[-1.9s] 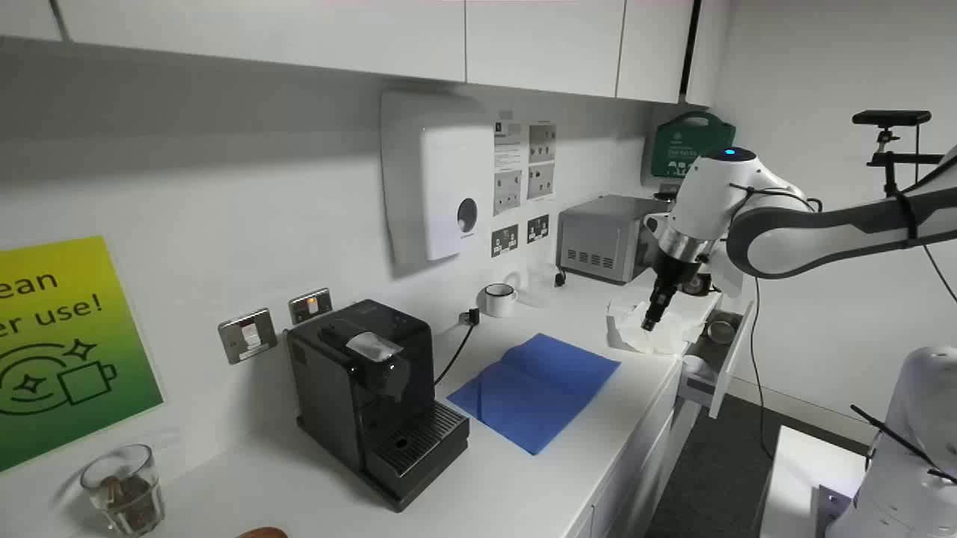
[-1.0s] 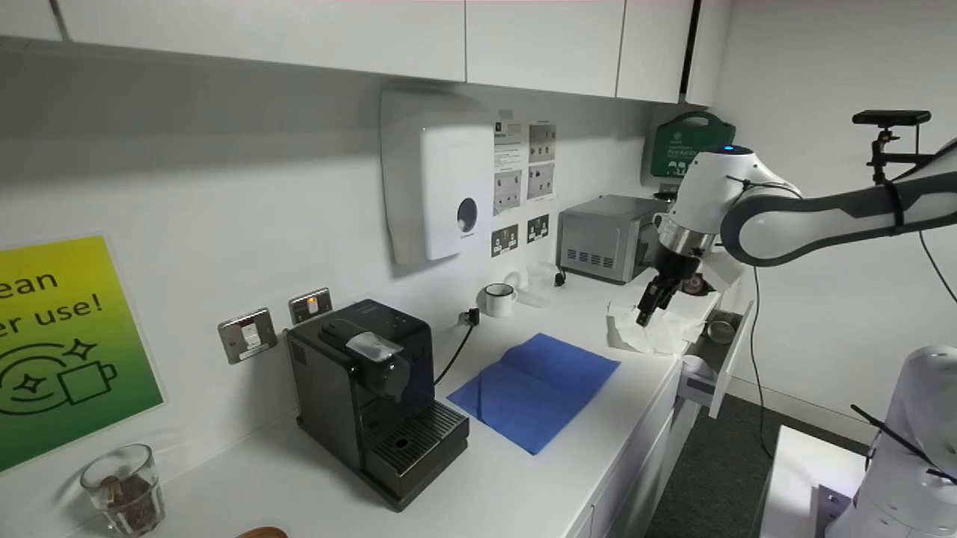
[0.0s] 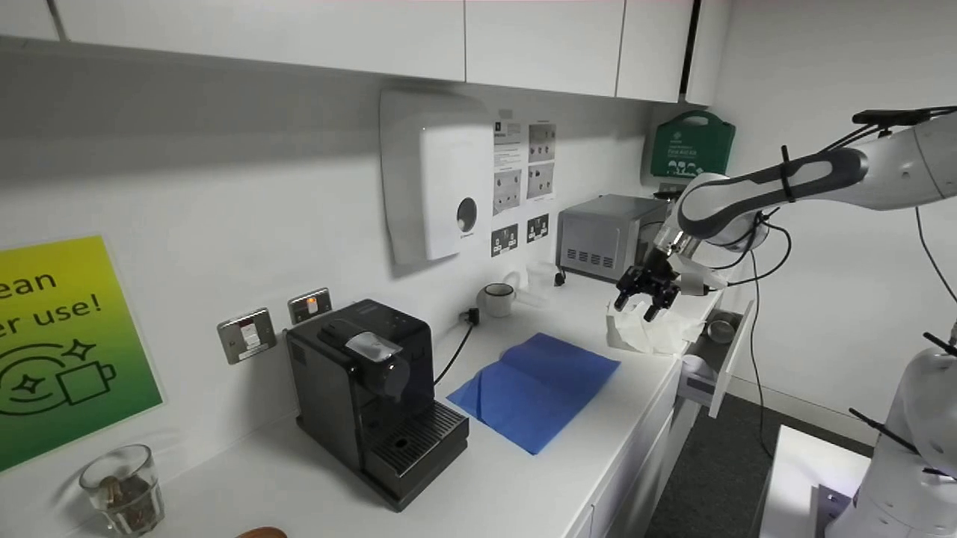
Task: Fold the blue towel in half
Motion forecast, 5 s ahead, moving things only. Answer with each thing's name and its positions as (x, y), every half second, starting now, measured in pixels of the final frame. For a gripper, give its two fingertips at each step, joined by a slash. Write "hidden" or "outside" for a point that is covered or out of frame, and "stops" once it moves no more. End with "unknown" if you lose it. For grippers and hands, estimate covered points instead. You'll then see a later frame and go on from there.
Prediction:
gripper: (646, 320)/(618, 311) (630, 332)/(602, 324) (626, 341)/(599, 335) (625, 342)/(598, 337) (625, 342)/(598, 337) (625, 344)/(598, 339) (632, 348)/(605, 342) (631, 358)/(603, 347) stops

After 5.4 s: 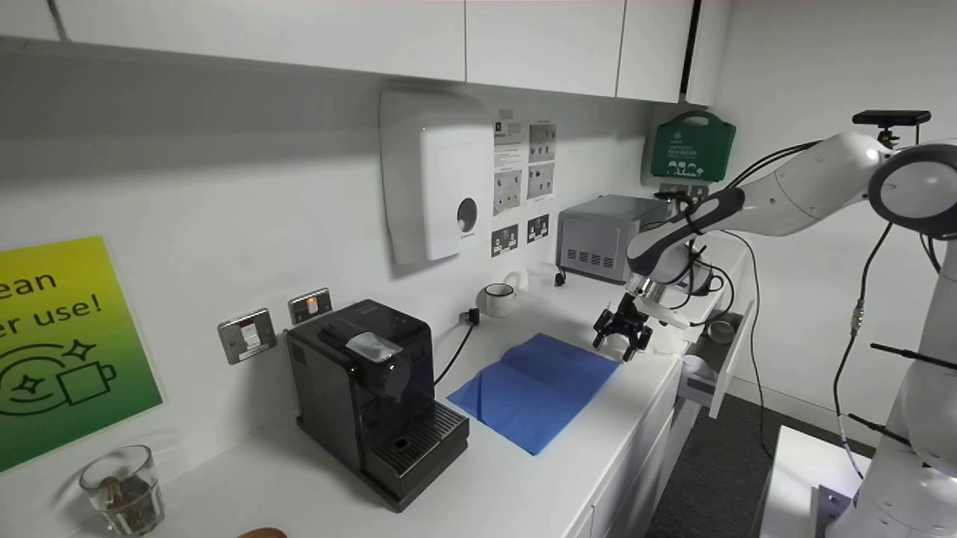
blue towel: (534, 390) (534, 390) (534, 390) (532, 391) (526, 392) (521, 393) (521, 393) (527, 391) (538, 387) (549, 385) (556, 383)
gripper: (625, 360)/(597, 351) (623, 361)/(595, 351) (622, 362)/(594, 352) (622, 362)/(595, 353) (618, 363)/(597, 356) (609, 363)/(605, 362) (607, 364)/(607, 364) (610, 358)/(610, 358) (619, 345)/(619, 345) (631, 340)/(631, 340) (636, 336)/(636, 336)

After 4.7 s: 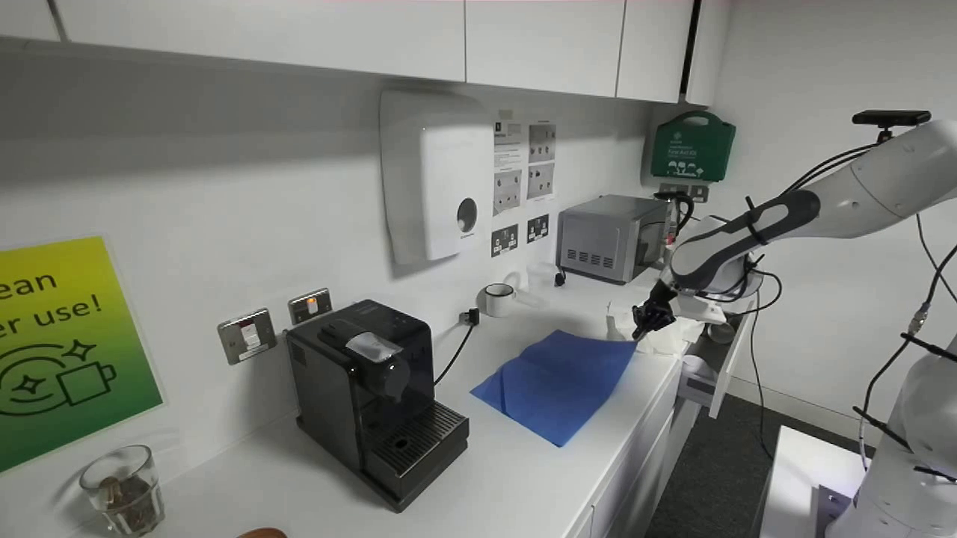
gripper: (636, 339)/(635, 338) (635, 334)/(634, 334) (627, 322)/(627, 322) (622, 312)/(621, 312) (618, 314)/(618, 314) (616, 316)/(616, 317) (612, 319)/(612, 319) (606, 321)/(606, 321) (600, 322)/(600, 323) (591, 328)/(591, 328) (580, 341)/(580, 341)

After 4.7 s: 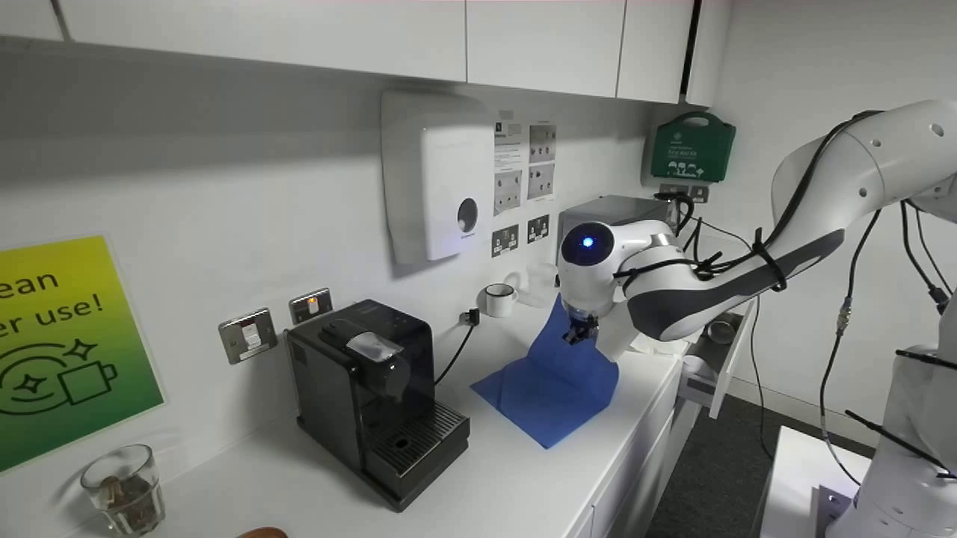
blue towel: (550, 375) (549, 381) (546, 385) (544, 389) (544, 389) (544, 389) (544, 389) (543, 391) (541, 397) stops
gripper: (585, 333)/(585, 334) (577, 348)/(576, 348) (568, 361)/(568, 361) (563, 357)/(563, 357) (562, 359)/(562, 359) (562, 359)/(562, 359) (562, 359)/(562, 359) (561, 363)/(561, 364) (554, 369)/(554, 369) (544, 379)/(544, 379) (543, 384)/(539, 390)

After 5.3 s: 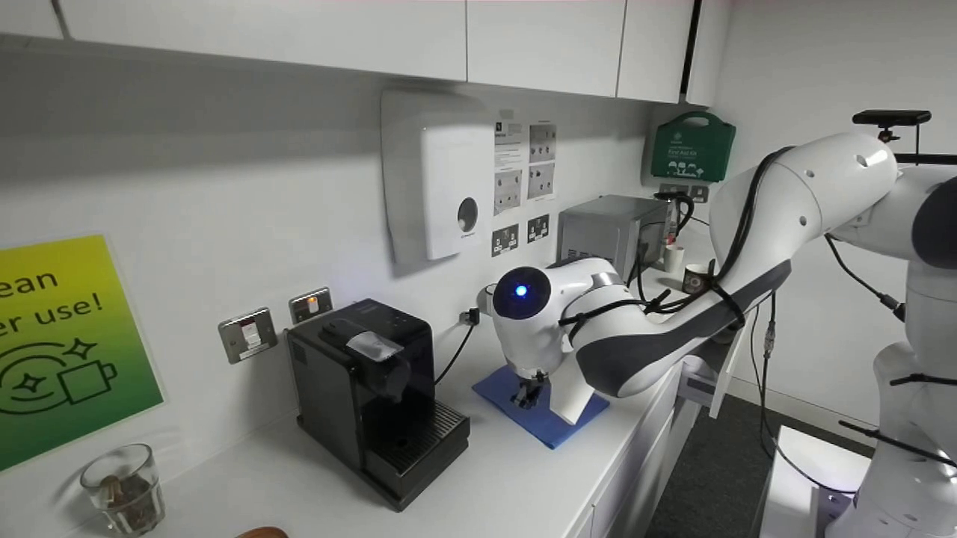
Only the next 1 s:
gripper: (547, 378)/(533, 399) (551, 362)/(526, 399) (567, 346)/(529, 373)

